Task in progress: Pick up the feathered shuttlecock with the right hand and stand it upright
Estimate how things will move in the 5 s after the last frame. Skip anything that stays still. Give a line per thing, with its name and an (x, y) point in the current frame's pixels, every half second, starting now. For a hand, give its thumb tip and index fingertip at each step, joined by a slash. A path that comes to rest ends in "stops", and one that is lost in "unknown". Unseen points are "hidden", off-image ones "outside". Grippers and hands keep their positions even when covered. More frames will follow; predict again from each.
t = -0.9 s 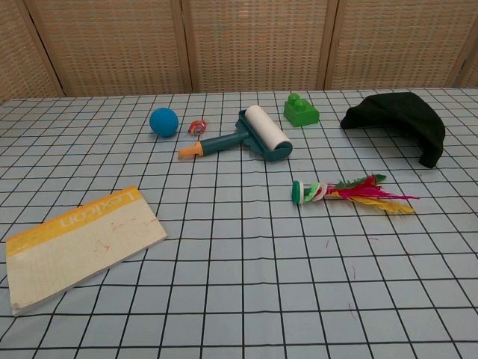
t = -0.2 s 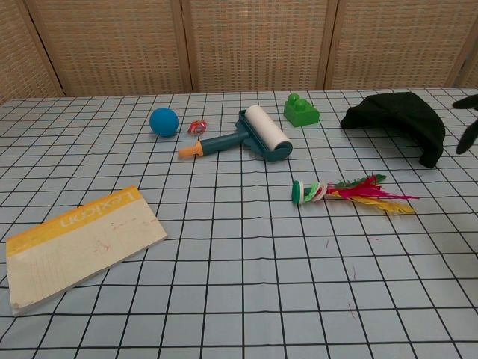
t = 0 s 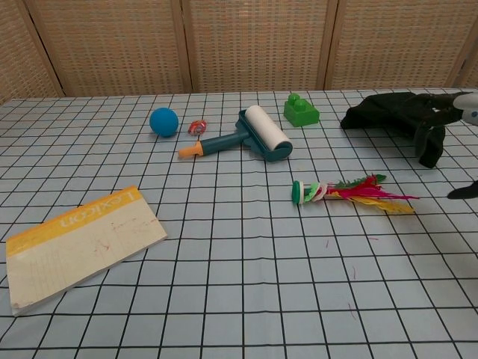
feathered shuttlecock: (351, 194) (351, 194) (351, 194) (351, 193) (352, 189) (358, 156) (384, 129) (349, 147) (367, 161) (396, 172) (413, 177)
right robot hand: (447, 197)/(417, 156) (411, 196)/(401, 178) (403, 201)/(398, 190) (398, 198)/(399, 194) (389, 178)/(392, 175) (390, 124)/(391, 124) (384, 83)/(385, 81) (370, 106)/(372, 104) (374, 126)/(377, 125) (408, 150)/(375, 92) outside

